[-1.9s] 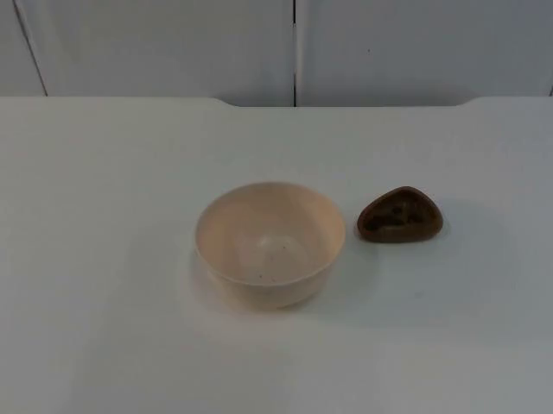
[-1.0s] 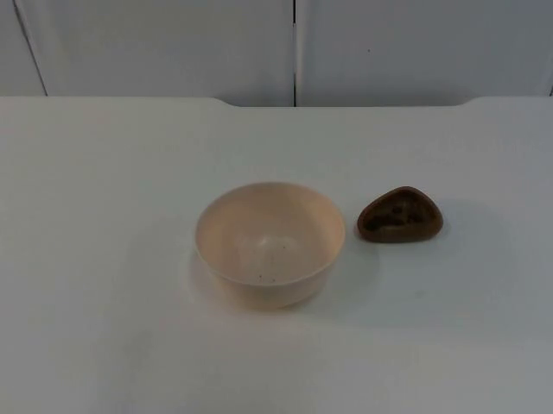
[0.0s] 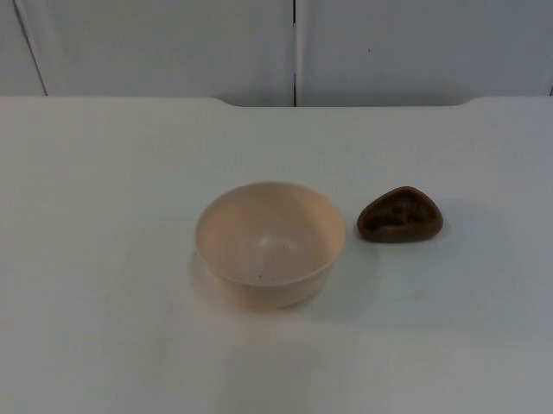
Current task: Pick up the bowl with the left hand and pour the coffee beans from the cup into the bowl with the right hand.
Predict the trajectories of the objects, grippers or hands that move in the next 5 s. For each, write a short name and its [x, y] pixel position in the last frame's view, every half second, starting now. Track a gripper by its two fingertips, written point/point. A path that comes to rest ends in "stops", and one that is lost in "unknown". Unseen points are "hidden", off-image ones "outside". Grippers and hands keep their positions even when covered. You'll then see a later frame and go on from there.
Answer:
robot's left gripper: outside outside outside outside/[11, 30] outside [83, 70]/[174, 49] [120, 158]/[203, 145] [136, 206]/[214, 195] [159, 213]/[232, 200] [143, 249]/[214, 223] [153, 267]/[222, 239]

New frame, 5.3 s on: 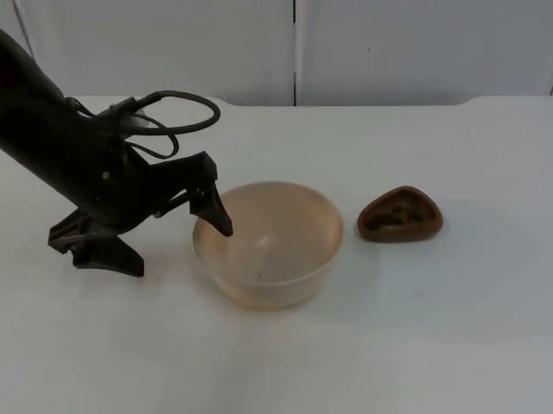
pale pink bowl: [268, 244] [268, 244] [268, 244] [268, 244] [268, 244] [265, 240] [262, 236] [251, 222] [236, 220] [250, 237] [264, 249]
robot's left gripper: [152, 265]/[220, 233] [159, 251]/[229, 222] [163, 249]/[230, 222] [179, 243]/[221, 226] [182, 242]/[218, 228] [180, 243]/[215, 230] [197, 238]/[198, 238] [190, 231]/[191, 231] [162, 211]/[163, 211] [186, 224]/[187, 224] [197, 229]/[198, 229]

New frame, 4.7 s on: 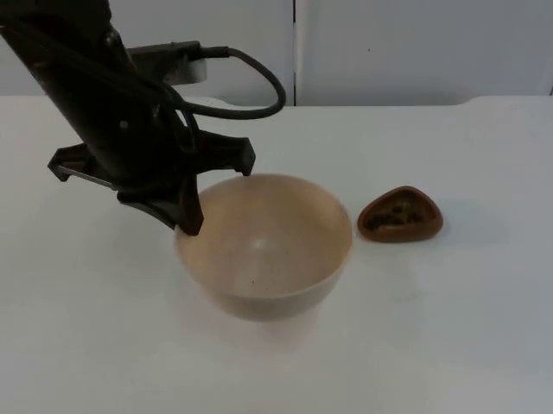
pale pink bowl: [264, 247] [264, 250] [272, 248] [278, 245] [279, 244] stops
robot's left gripper: [194, 228]/[195, 228] [195, 229]/[196, 229] [205, 229]/[206, 229] [208, 228]/[209, 228] stops
robot's right gripper: outside outside outside outside outside outside outside outside outside [525, 32]/outside [474, 63]/[551, 51]

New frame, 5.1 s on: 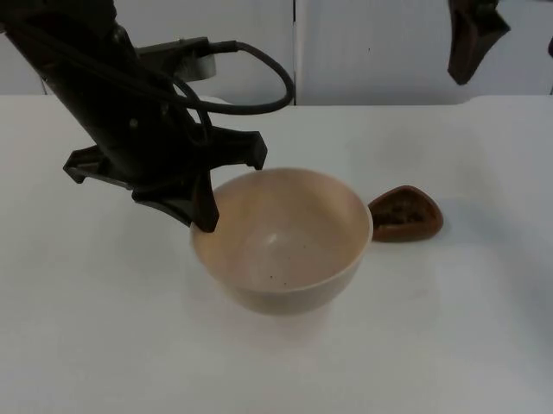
small brown cup: [400, 216] [400, 216] [400, 216] [400, 216] [400, 216] [400, 216] [400, 216] [400, 215] [399, 212] [406, 200] [428, 119]
coffee beans: [394, 218] [394, 218] [394, 218] [394, 218] [394, 218] [394, 218] [394, 218] [393, 218] [392, 215] [399, 204] [419, 126]
robot's right gripper: [466, 80]/[543, 67] [433, 130]/[503, 118] [433, 172]/[501, 158] [415, 188]/[480, 171] [410, 220]/[473, 202] [413, 220]/[454, 210] [414, 217]/[446, 210] [415, 217]/[439, 212] [417, 214]/[427, 212] [423, 194]/[432, 192] [452, 115]/[462, 113]

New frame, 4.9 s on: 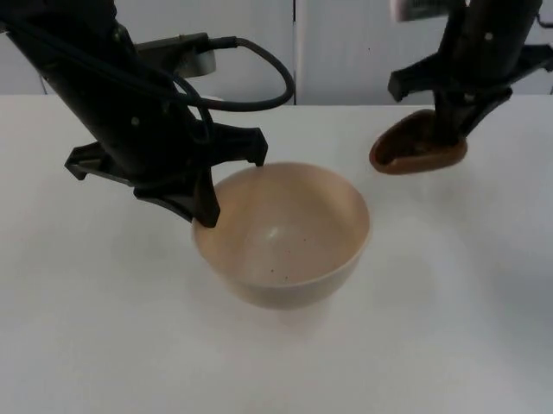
small brown cup: [419, 144] [464, 20] [464, 3] [416, 21] [378, 45] [376, 87] [381, 78] [351, 37] [344, 21] [339, 11] [335, 7]
coffee beans: [411, 151] [451, 27] hidden hidden [363, 60] [357, 104] [364, 97] [333, 62] [326, 49] [321, 39] [320, 34]
robot's right gripper: [441, 138]/[451, 136] [494, 9]/[505, 7] outside outside [406, 24]/[418, 20] [399, 67]/[410, 59] [398, 49]/[408, 39] outside outside outside outside

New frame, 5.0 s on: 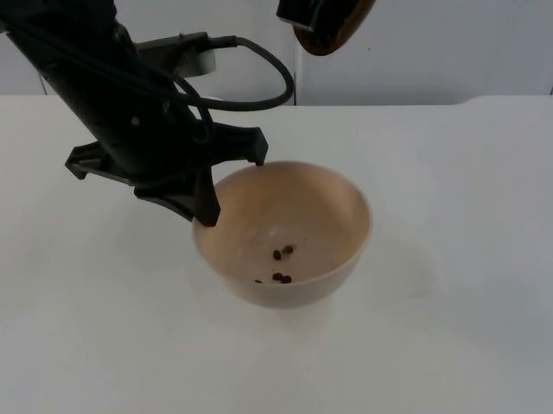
pale pink bowl: [282, 234] [282, 234] [282, 233] [282, 232] [282, 232] [282, 231] [282, 232] [282, 233] [281, 235] [276, 244] [267, 259]
small brown cup: [335, 7] [315, 3] [332, 10] [329, 5] [328, 6] [337, 25] [342, 48] [360, 79] [373, 95] [380, 101] [391, 111]
coffee beans: [320, 34] [304, 26] [322, 45] [284, 230] [274, 269] [274, 268] [273, 269] [272, 270] [274, 272] [271, 281] [261, 296]
robot's left gripper: [212, 219]/[213, 219] [212, 218]/[213, 218] [212, 218]/[213, 218] [212, 218]/[213, 218] [212, 218]/[214, 217] [213, 217]/[214, 217] [213, 217]/[214, 217] [212, 218]/[213, 218] [212, 219]/[213, 219] [206, 224]/[207, 224] [196, 231]/[198, 231]
robot's right gripper: outside outside outside outside outside outside outside [387, 41]/[396, 31] [395, 71]/[405, 64] [394, 79]/[404, 74] [430, 76]/[439, 74]

